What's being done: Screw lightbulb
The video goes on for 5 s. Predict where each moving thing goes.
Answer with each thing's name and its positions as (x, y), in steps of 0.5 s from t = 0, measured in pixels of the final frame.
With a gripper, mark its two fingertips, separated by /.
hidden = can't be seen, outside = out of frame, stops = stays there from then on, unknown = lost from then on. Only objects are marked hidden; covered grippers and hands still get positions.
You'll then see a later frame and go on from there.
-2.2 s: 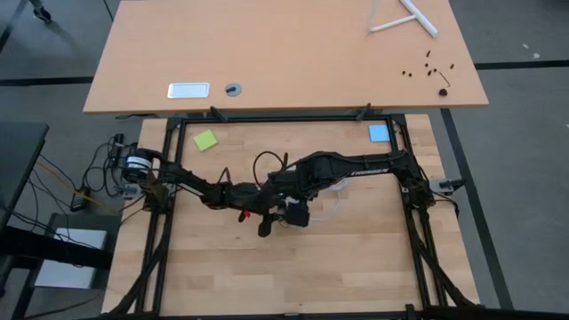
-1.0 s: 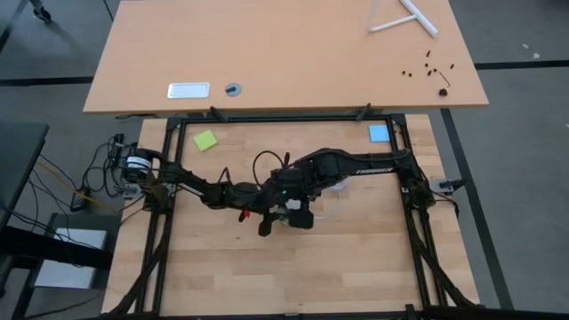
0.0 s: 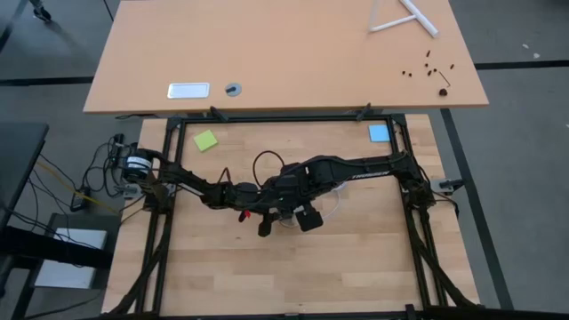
robot's right gripper: (298, 214)/(290, 195) (294, 210)/(293, 192) (289, 207)/(300, 193) (287, 210)/(295, 188) (299, 214)/(290, 190) (302, 216)/(292, 193) (298, 211)/(292, 192) (294, 210)/(298, 193) (294, 215)/(300, 195) (303, 209)/(295, 184) (300, 214)/(290, 191)

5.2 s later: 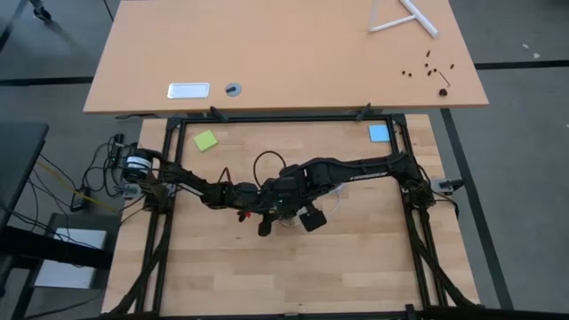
robot's right gripper: (302, 216)/(291, 194) (299, 215)/(290, 193) (296, 211)/(293, 194) (293, 213)/(302, 198) (295, 219)/(299, 196) (300, 214)/(290, 193) (301, 216)/(286, 196) (301, 213)/(285, 196) (300, 213)/(291, 197) (294, 217)/(297, 200) (290, 220)/(298, 205)

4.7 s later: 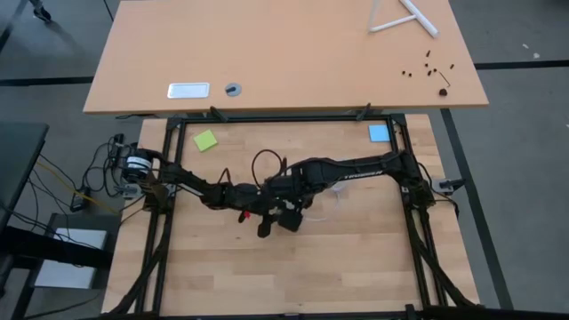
robot's right gripper: (292, 219)/(300, 203) (293, 222)/(298, 204) (300, 220)/(302, 199) (302, 214)/(302, 194) (294, 217)/(294, 196) (300, 214)/(289, 195) (299, 213)/(290, 197) (295, 211)/(294, 193) (288, 218)/(296, 201) (290, 218)/(294, 197) (295, 215)/(291, 191)

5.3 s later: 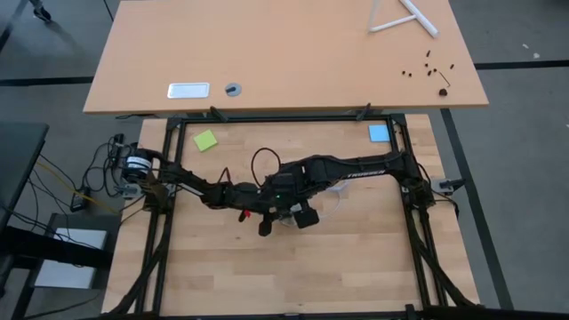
robot's right gripper: (296, 214)/(288, 191) (297, 215)/(286, 193) (297, 214)/(288, 196) (294, 213)/(293, 196) (289, 216)/(299, 202) (290, 214)/(295, 197) (299, 214)/(293, 195) stops

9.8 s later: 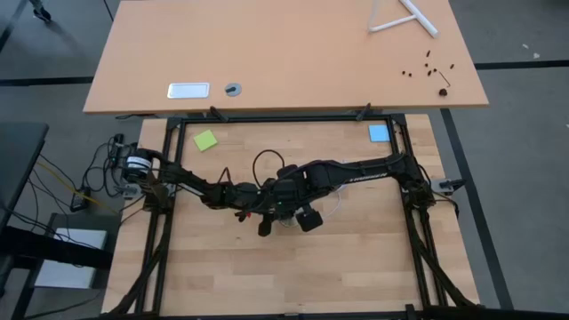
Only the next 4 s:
robot's right gripper: (297, 215)/(287, 193) (298, 215)/(288, 194) (297, 212)/(291, 196) (292, 211)/(298, 194) (292, 213)/(300, 197) (294, 215)/(302, 195) (301, 211)/(305, 196) (296, 219)/(296, 218) (292, 224)/(292, 223)

